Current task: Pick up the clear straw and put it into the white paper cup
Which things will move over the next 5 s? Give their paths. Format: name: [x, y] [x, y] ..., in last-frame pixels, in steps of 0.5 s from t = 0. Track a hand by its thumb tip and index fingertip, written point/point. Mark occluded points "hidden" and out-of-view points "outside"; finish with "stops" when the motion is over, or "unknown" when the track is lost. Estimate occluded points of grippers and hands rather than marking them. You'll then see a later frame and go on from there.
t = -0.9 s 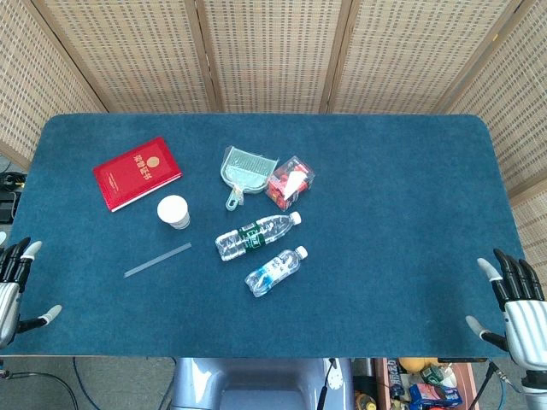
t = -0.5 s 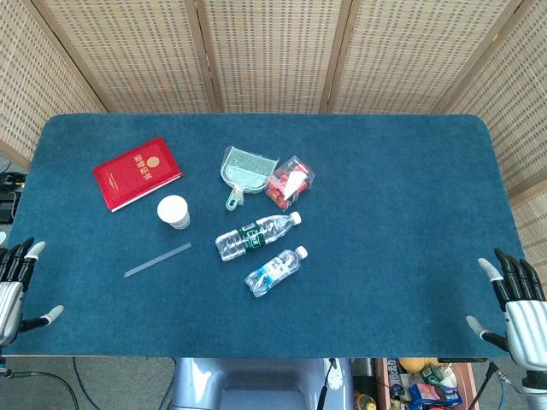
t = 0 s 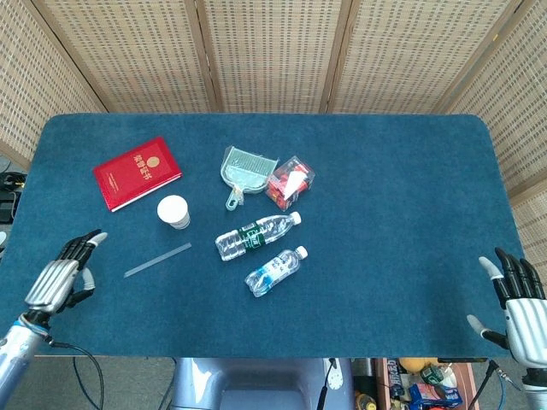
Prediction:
clear straw: [157, 261] [157, 261] [157, 261] [160, 263] [163, 275] [165, 276] [165, 275] [165, 275] [165, 275] [163, 274] [158, 267]
left robot hand: [85, 270]/[107, 234] [145, 262]/[168, 233] [160, 264]/[184, 238] [173, 272]/[198, 249] [179, 286]/[204, 262] [180, 285]/[191, 271] [184, 283]/[192, 272] [190, 282]/[197, 273] [191, 284]/[197, 274] [191, 283]/[194, 276] [188, 275]/[187, 269]

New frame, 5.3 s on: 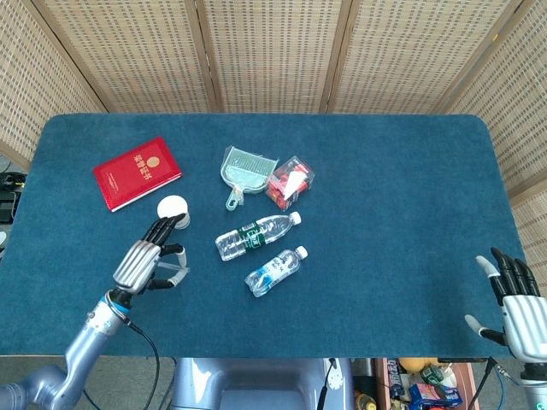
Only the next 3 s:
clear straw: [155, 263] [143, 222] [153, 210] [164, 204] [174, 204] [185, 204] [184, 208]
left robot hand: [186, 270]/[184, 265] [169, 218]/[166, 213] [170, 196]/[167, 193] [172, 190]/[168, 188] [168, 194]/[157, 176] [161, 199]/[140, 154] [141, 220]/[115, 158]

